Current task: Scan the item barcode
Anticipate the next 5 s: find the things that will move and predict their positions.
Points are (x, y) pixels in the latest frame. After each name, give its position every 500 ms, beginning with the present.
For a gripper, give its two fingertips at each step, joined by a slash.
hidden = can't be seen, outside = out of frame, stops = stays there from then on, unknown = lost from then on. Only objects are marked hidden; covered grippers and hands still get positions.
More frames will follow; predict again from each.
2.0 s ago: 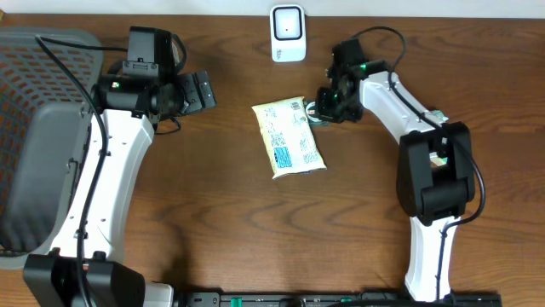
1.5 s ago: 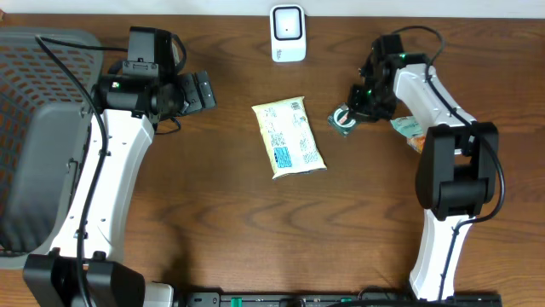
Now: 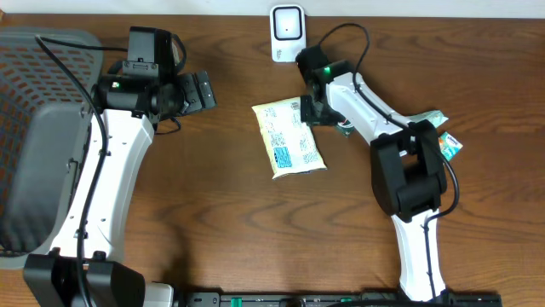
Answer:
small dark green box with round logo: (345, 122) (356, 124) (363, 125) (364, 125) (364, 125) (365, 125) (366, 127) (357, 132) (322, 120) (314, 110) (320, 108)
robot's right gripper: (314, 120)/(324, 120) (338, 132)/(347, 132) (333, 128)/(349, 127) (360, 119)/(391, 120) (356, 127)/(382, 129) (349, 130)/(376, 125) (357, 130)/(375, 127) (345, 142)/(362, 141) (314, 121)/(322, 121) (310, 111)/(312, 115) (311, 116)/(316, 117)

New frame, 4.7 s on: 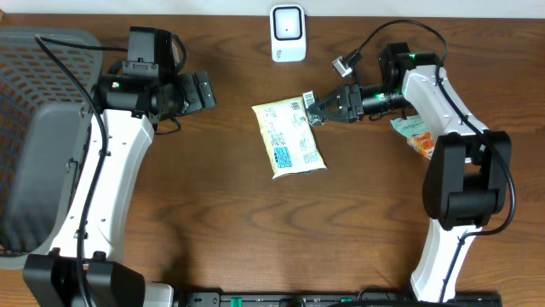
small dark green box with round logo: (313, 108) (324, 108) (331, 108) hidden hidden hidden (298, 15) (311, 44) (324, 73) (353, 100) (408, 118)
robot's right gripper: (310, 111)/(312, 114) (314, 116)/(322, 116) (319, 82)/(338, 79) outside (296, 8)/outside (299, 20)/(300, 1) (299, 22)/(298, 4) (303, 19)/outside (312, 62)/(328, 42) (343, 107)/(360, 97) (405, 117)/(426, 118)

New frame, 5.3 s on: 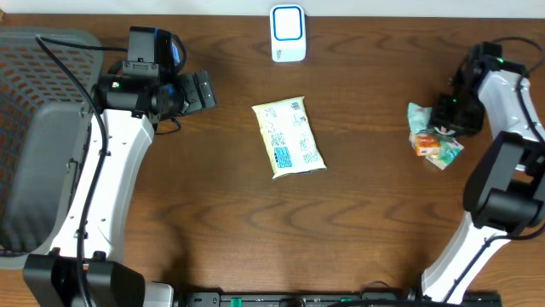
cream snack bag with blue label: (289, 137) (289, 137) (289, 137) (289, 137) (292, 134) (298, 130) (302, 125) stops
robot's left gripper: (165, 106)/(207, 93) (165, 106)/(207, 93) (165, 106)/(207, 93) (165, 106)/(207, 93) (165, 106)/(207, 93) (165, 103)/(207, 90) (168, 108)/(209, 95) (203, 100)/(210, 98) (255, 99)/(257, 99) (269, 113)/(270, 112) (275, 106)/(276, 105)
robot's right gripper: (433, 125)/(456, 133) (429, 118)/(464, 137) (384, 75)/(420, 87) (288, 114)/(292, 114) (262, 155)/(266, 155) (296, 159)/(302, 159) (324, 151)/(332, 151) (320, 102)/(322, 102) (315, 116)/(328, 117) (324, 114)/(344, 116) (325, 113)/(346, 116)

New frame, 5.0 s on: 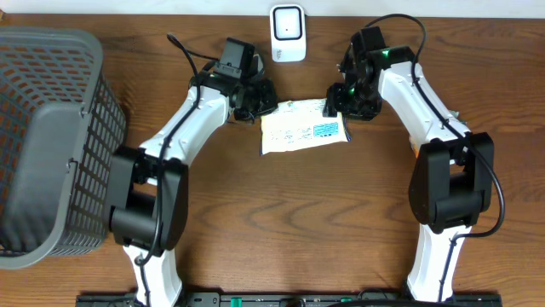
cream snack bag with blue label: (303, 125) (303, 125) (303, 125) (304, 125) (305, 125) (315, 116) (330, 100) (323, 78) hidden (313, 21) (310, 22)
robot's left gripper: (275, 106)/(276, 105) (279, 123)/(280, 122) (280, 123)/(281, 122) (280, 123)/(281, 122) (278, 118)/(280, 117) (222, 106)/(223, 105) (181, 114)/(206, 100) (176, 116)/(211, 98) stops
robot's right gripper: (325, 113)/(346, 116) (325, 113)/(347, 116) (325, 105)/(346, 109) (305, 115)/(313, 120) (310, 117)/(310, 117) (324, 99)/(324, 99) (340, 87)/(340, 87) (326, 65)/(326, 65) (316, 1)/(317, 0) (310, 9)/(310, 9) (301, 10)/(302, 10)

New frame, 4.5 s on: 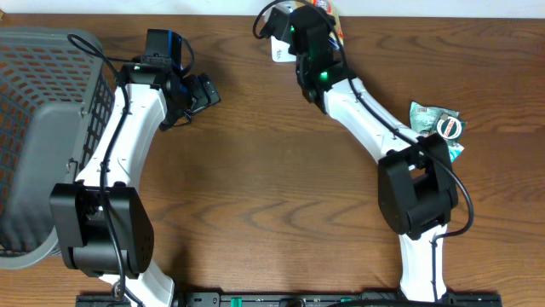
cream snack bag with blue label: (313, 21) (310, 22) (307, 22) (312, 25) (317, 28) (318, 41) (376, 95) (420, 111) (449, 124) (453, 131) (458, 135)
robot's right gripper: (310, 9)/(310, 9) (301, 10)/(302, 10) (300, 20)/(300, 19) (308, 11)/(308, 11) (301, 27)/(301, 26) (340, 50)/(341, 50) (394, 87)/(395, 87) (436, 109)/(436, 109) (464, 112)/(487, 134) (478, 97)/(515, 124) (407, 99)/(455, 103)

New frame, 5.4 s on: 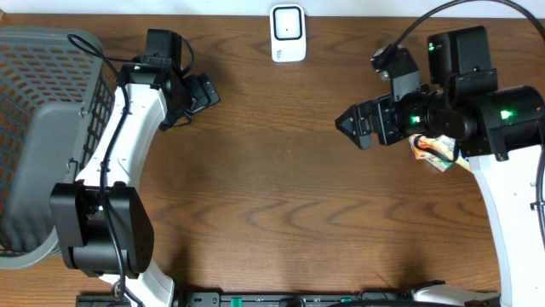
robot's left gripper: (176, 117)/(211, 98) (176, 117)/(211, 98) (176, 117)/(211, 98) (176, 116)/(211, 98) (176, 116)/(211, 98) (176, 117)/(211, 98) (176, 117)/(211, 98) (168, 120)/(204, 101) (160, 107)/(201, 96) (150, 152)/(194, 153) (143, 177)/(188, 179)
robot's right gripper: (339, 125)/(380, 110) (343, 117)/(387, 100) (368, 109)/(416, 93) (390, 154)/(442, 142) (379, 178)/(426, 167) stops

